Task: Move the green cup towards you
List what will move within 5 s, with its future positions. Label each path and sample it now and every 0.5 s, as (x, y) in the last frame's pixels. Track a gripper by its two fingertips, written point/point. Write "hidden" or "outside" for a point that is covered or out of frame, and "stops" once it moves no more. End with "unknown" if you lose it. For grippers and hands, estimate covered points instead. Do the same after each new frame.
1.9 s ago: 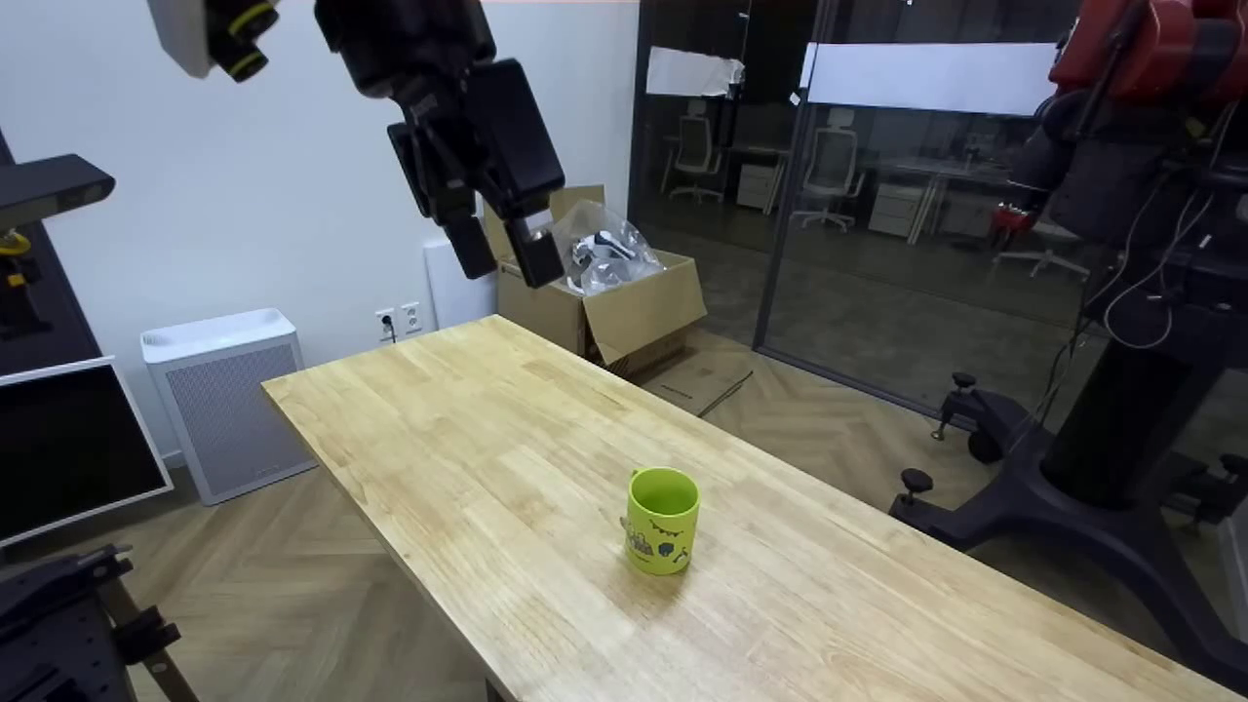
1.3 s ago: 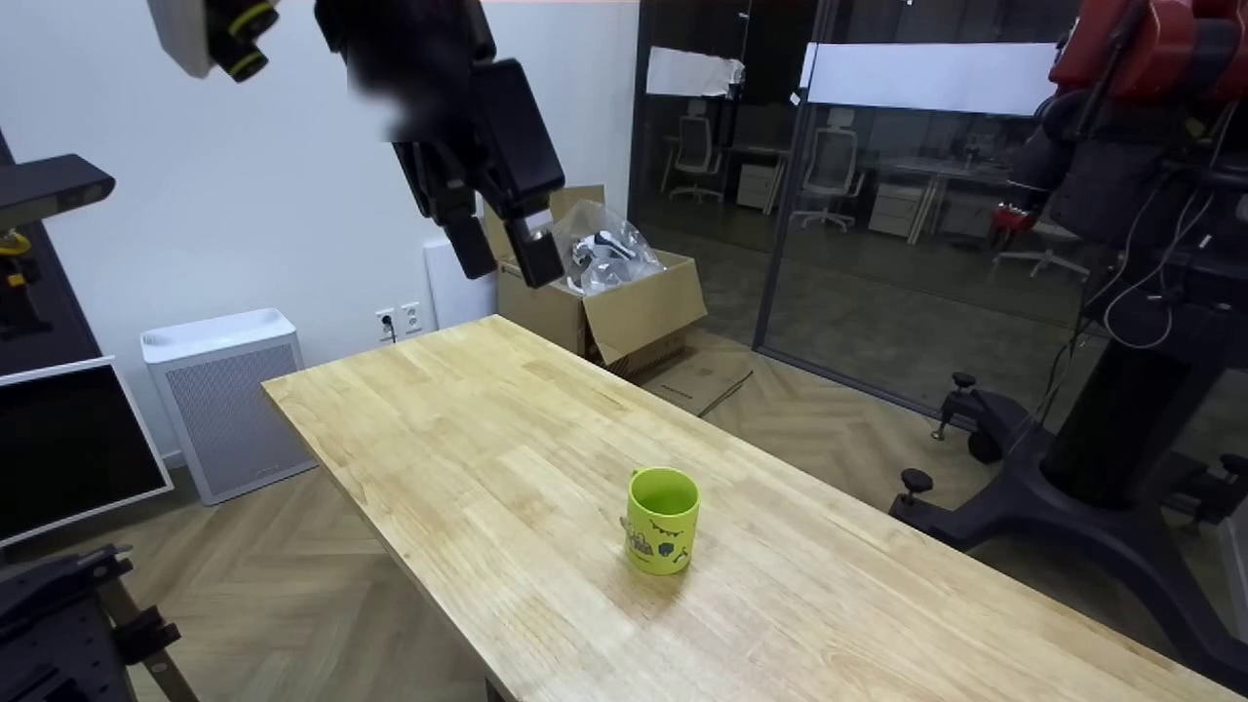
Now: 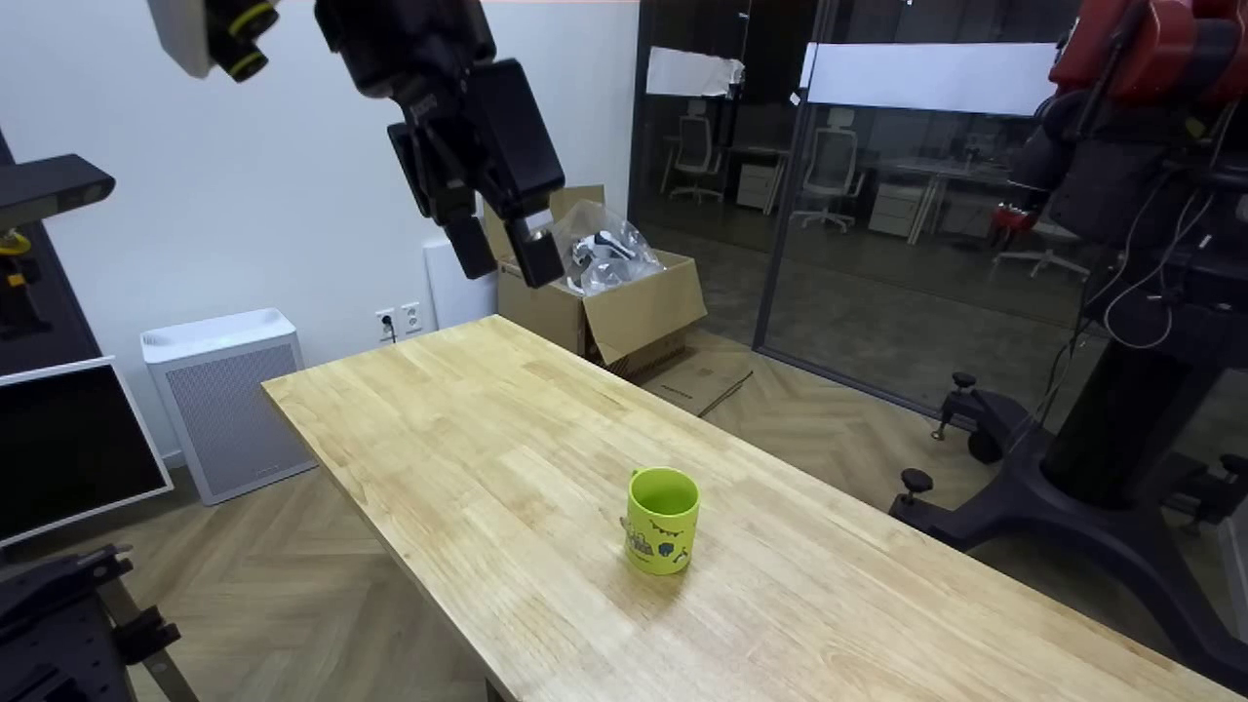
gripper: (548, 276)/(488, 269) (548, 276)/(488, 269) (548, 276)/(488, 269) (555, 279)/(496, 271) (696, 331)/(624, 299) (718, 343)/(640, 298) (673, 367)/(600, 314) (688, 423)/(617, 362) (719, 477)/(649, 412) (737, 513)/(667, 447) (757, 510)/(680, 459)

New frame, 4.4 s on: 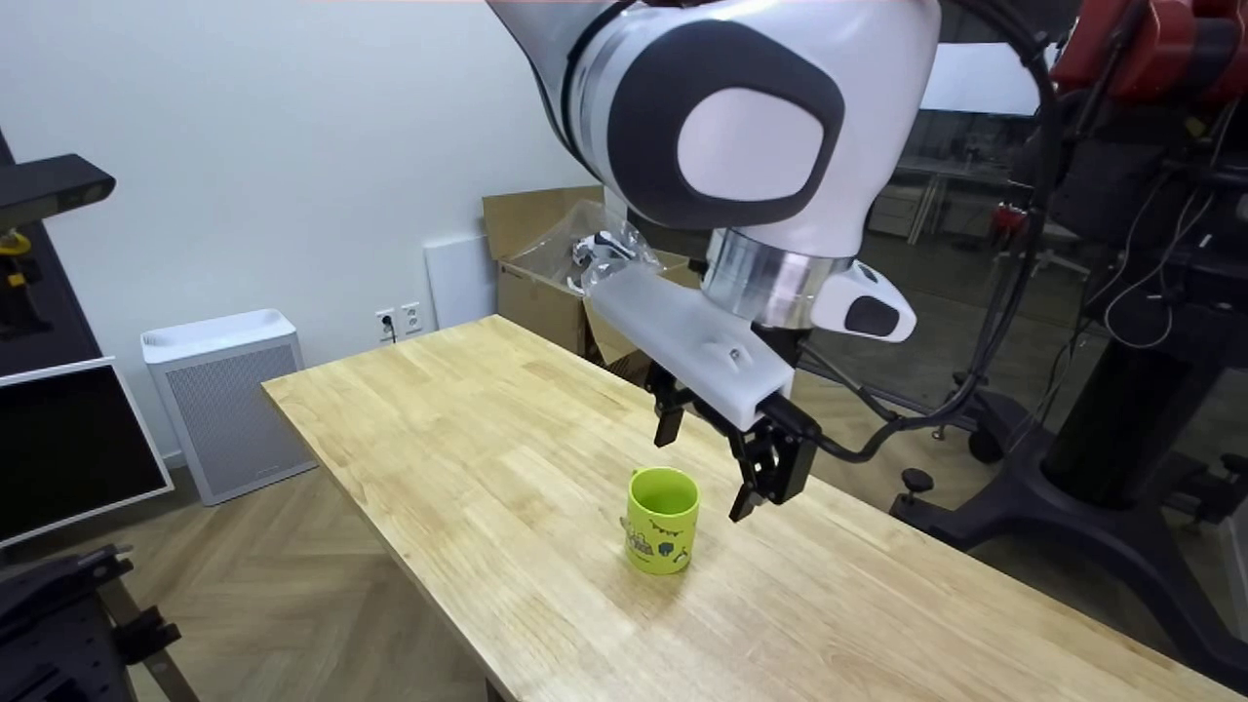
green cup: (661, 521) (661, 521) (661, 521) (661, 521) (661, 521) (661, 521) (661, 521) (661, 521) (658, 518) (637, 497) (587, 479)
gripper: (738, 514)/(668, 447) (750, 513)/(673, 458) (772, 481)/(698, 446) (761, 475)/(689, 444) (726, 477)/(659, 450) (699, 490)/(637, 463) (666, 505)/(610, 476) (656, 505)/(620, 486) (637, 494)/(630, 491) (621, 482)/(614, 481) (566, 458)/(559, 456)

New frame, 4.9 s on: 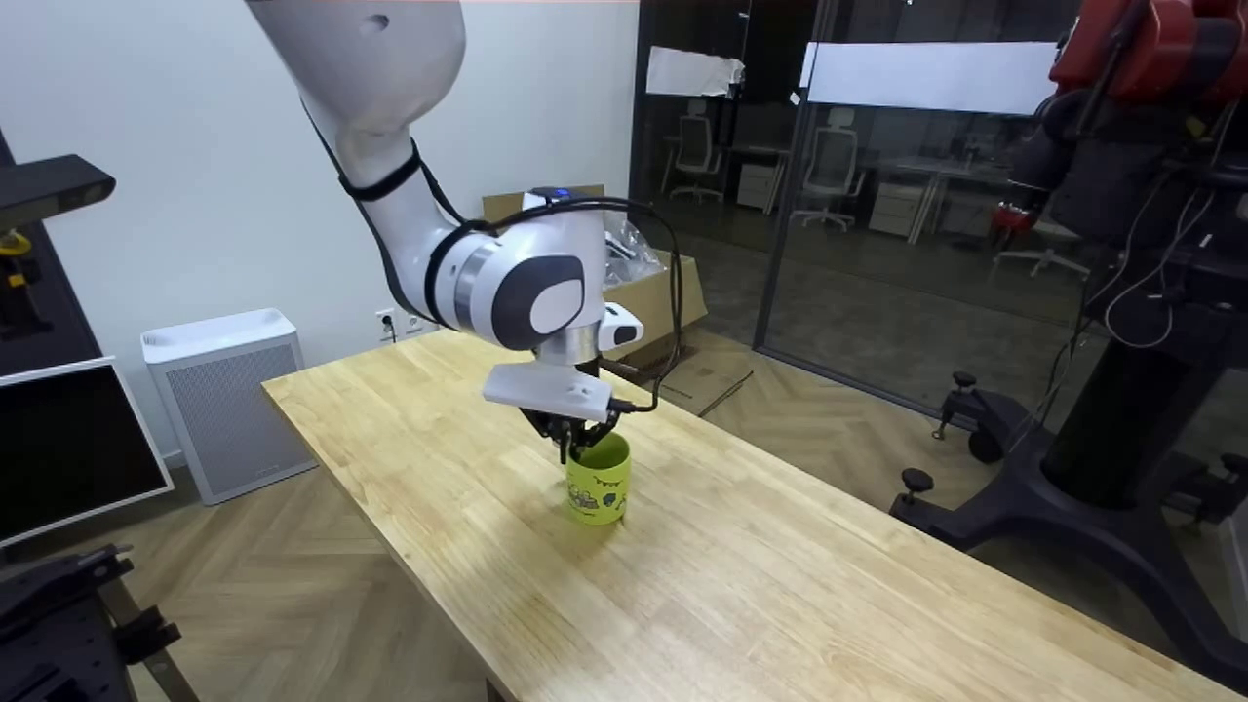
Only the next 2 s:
green cup: (597, 478) (522, 484) (484, 491) (481, 495) (476, 501)
gripper: (574, 460)/(568, 458) (496, 453)/(491, 450) (470, 472)/(458, 459) (473, 481)/(456, 461) (484, 487)/(446, 449)

